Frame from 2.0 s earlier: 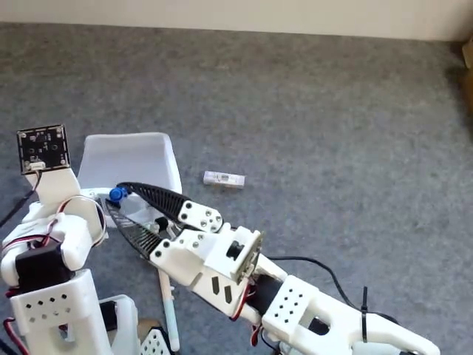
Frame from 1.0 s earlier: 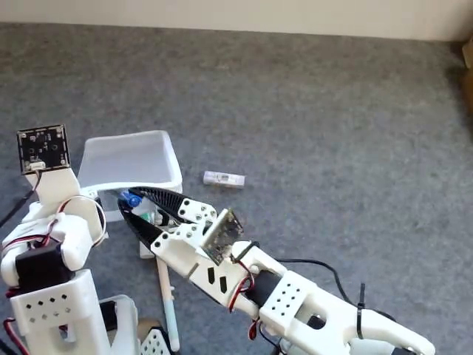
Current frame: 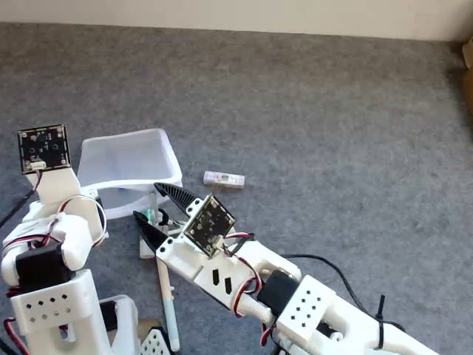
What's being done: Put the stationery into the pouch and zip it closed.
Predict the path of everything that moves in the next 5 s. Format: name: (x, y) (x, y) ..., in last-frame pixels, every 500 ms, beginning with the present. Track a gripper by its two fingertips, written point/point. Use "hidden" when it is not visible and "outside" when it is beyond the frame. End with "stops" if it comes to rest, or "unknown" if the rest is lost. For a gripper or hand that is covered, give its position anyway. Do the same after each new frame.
translucent white zipper pouch: (128, 174) (129, 175) (110, 174) (92, 172) (81, 171) stops
blue-capped pen: (122, 189) hidden hidden hidden (84, 181) stops
pink and light blue pen: (166, 291) (166, 291) (166, 291) (166, 291) (166, 291) (166, 291) (166, 291) (192, 281) hidden hidden hidden
green and white glue stick: (147, 229) (147, 229) (147, 229) (147, 229) (147, 229) (147, 229) (147, 229) (135, 229) stops
left gripper: (75, 193)/(83, 192) (75, 193)/(83, 192) (59, 195)/(67, 192) (43, 196)/(50, 193) (33, 197)/(41, 194) stops
right gripper: (134, 212)/(154, 183) (151, 230)/(169, 203) (167, 246)/(186, 219) (184, 261)/(202, 236) (187, 277)/(206, 252) (173, 290)/(195, 266) (164, 293)/(192, 272) (185, 280)/(194, 272) (196, 276)/(205, 268) (205, 274)/(213, 265) (206, 275)/(214, 266)

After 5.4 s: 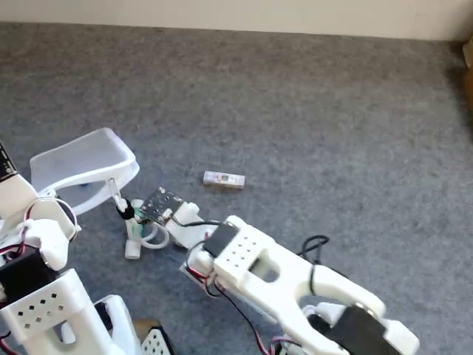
translucent white zipper pouch: (82, 171) (110, 168) (120, 169) (128, 170) (128, 170) (130, 170) (139, 171) (148, 172) (152, 175) (151, 180) (151, 184)
blue-capped pen: (84, 183) (111, 179) (120, 179) (128, 180) (128, 180) (130, 180) (138, 180) hidden hidden hidden hidden
pink and light blue pen: (235, 291) hidden hidden (199, 242) (190, 231) (183, 222) (183, 214) (183, 209) (174, 211) (145, 190) (121, 168)
left gripper: (35, 198)/(42, 195) (58, 190)/(66, 188) (66, 188)/(74, 186) (72, 186)/(80, 185) (72, 186)/(80, 185) (74, 186)/(81, 185) (82, 184)/(89, 183) (87, 183)/(95, 182) (90, 183)/(97, 182) (92, 184)/(99, 183) (94, 184)/(101, 183)
right gripper: (206, 275)/(214, 266) (194, 258)/(203, 248) (186, 246)/(197, 235) (177, 234)/(190, 221) (170, 224)/(183, 213) (166, 215)/(179, 205) (169, 209)/(184, 198) (176, 204)/(189, 192) (169, 205)/(181, 191) (132, 183)/(146, 168) (98, 160)/(113, 145)

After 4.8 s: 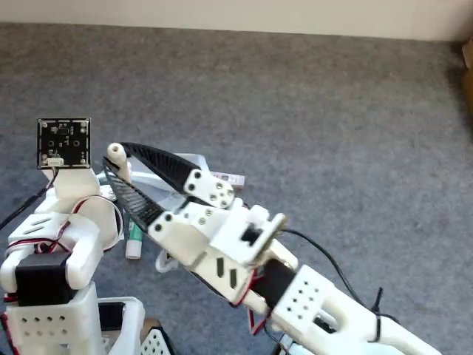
translucent white zipper pouch: (150, 184) (149, 184) (145, 185) (143, 184) (136, 181) (123, 176) (103, 176) (80, 177) stops
pink and light blue pen: (123, 166) (123, 177) (131, 196) (131, 199) hidden hidden hidden hidden hidden hidden hidden
left gripper: (93, 184)/(101, 183) (92, 185)/(99, 184) (86, 187)/(94, 186) (84, 186)/(91, 186) (76, 187)/(83, 186) (63, 188)/(70, 186) (45, 191)/(52, 188) (24, 197)/(31, 192) stops
right gripper: (103, 158)/(119, 143) (101, 170)/(114, 156) (115, 194)/(125, 181) (116, 200)/(125, 187) (122, 204)/(140, 176) (129, 211)/(149, 176) (134, 211)/(157, 179) (158, 229)/(180, 203) (160, 247)/(181, 221) (176, 262)/(198, 235) (191, 263)/(211, 237)

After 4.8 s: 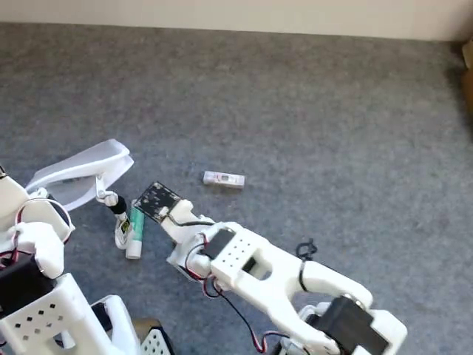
translucent white zipper pouch: (80, 176) (80, 176) (80, 176) (80, 176) (80, 176) (107, 169) (115, 169) stops
beige pen: hidden hidden (241, 272) (241, 272) hidden hidden hidden (203, 250) (194, 237) (192, 234) (185, 225)
left gripper: (24, 197)/(31, 193) (24, 197)/(31, 193) (24, 197)/(31, 193) (24, 197)/(31, 193) (24, 197)/(31, 193) (55, 186)/(62, 183) (61, 185)/(69, 183) stops
right gripper: (188, 264)/(208, 237) (195, 261)/(214, 237) (203, 258)/(214, 244) (205, 257)/(213, 248) (207, 264)/(214, 255) (206, 267)/(214, 258) (196, 257)/(205, 248) (180, 243)/(191, 231) (174, 231)/(186, 220) (174, 228)/(186, 218) (170, 219)/(183, 209)

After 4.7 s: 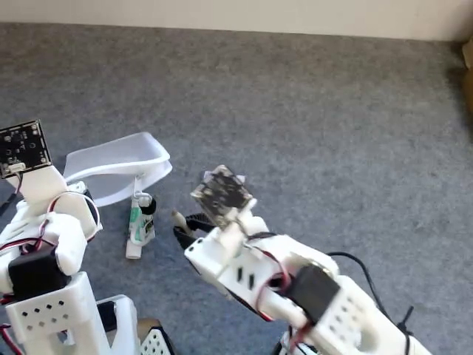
translucent white zipper pouch: (115, 169) (115, 169) (115, 169) (124, 171) (142, 170) (143, 172) (143, 173) (139, 173) (133, 173) (120, 173) (110, 173)
beige pen: (191, 233) (181, 220) (164, 198) (154, 180) (167, 164) (164, 159) (150, 165) (142, 170) (137, 173) (124, 175) (110, 176)
left gripper: (62, 186)/(69, 184) (62, 186)/(69, 184) (62, 186)/(69, 184) (68, 180)/(75, 179) (82, 177)/(89, 176) (82, 177)/(89, 176) (82, 177)/(89, 176) (78, 179)/(86, 177) (74, 181)/(81, 179) (61, 184)/(69, 181) (52, 187)/(59, 184)
right gripper: (174, 227)/(186, 217) (168, 214)/(181, 204) (151, 183)/(167, 174) (154, 164)/(168, 151) (169, 156)/(180, 145) (166, 149)/(177, 139) (148, 156)/(158, 148) (153, 159)/(170, 146) (164, 160)/(191, 140) (185, 157)/(217, 135) (196, 170)/(229, 148)

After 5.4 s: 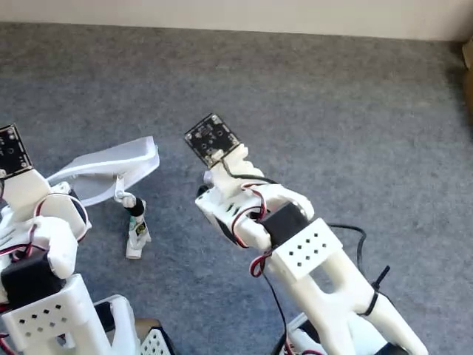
right gripper: (200, 189)/(232, 165) (206, 205)/(236, 175) (205, 207)/(236, 176) (208, 203)/(236, 176) (209, 194)/(236, 168) (209, 193)/(236, 168) (209, 193)/(237, 167) (211, 195)/(239, 170) (215, 203)/(242, 177) (219, 211)/(246, 184) (222, 217)/(249, 190)

